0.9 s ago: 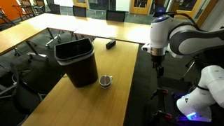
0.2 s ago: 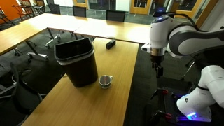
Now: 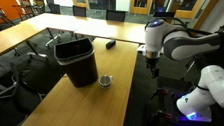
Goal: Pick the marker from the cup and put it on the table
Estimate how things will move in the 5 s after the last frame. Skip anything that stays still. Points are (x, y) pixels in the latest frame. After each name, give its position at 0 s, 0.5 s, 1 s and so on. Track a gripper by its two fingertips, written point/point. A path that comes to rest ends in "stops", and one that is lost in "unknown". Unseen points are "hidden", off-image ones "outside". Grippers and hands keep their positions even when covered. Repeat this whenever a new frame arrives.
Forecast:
red and white marker: (105, 80) (105, 80) (105, 80) (105, 80) (105, 80) (105, 80) hidden hidden hidden (111, 78) (116, 82)
gripper: (147, 68)/(153, 77) (128, 71)/(134, 79) (113, 72)/(120, 78) (113, 72)/(119, 79) (108, 76)/(117, 80) (104, 78)/(110, 80) (101, 80)/(108, 81) (102, 80)/(106, 81) (103, 79)/(105, 79) (105, 74)/(107, 74) (116, 77)/(118, 78)

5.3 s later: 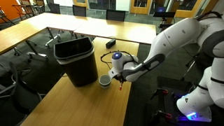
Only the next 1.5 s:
red and white marker: (121, 85) (121, 87) (121, 88) (121, 90)
gripper: (120, 82)/(122, 82) (121, 88)/(123, 88) (119, 85)/(124, 85) (118, 79)/(128, 79)

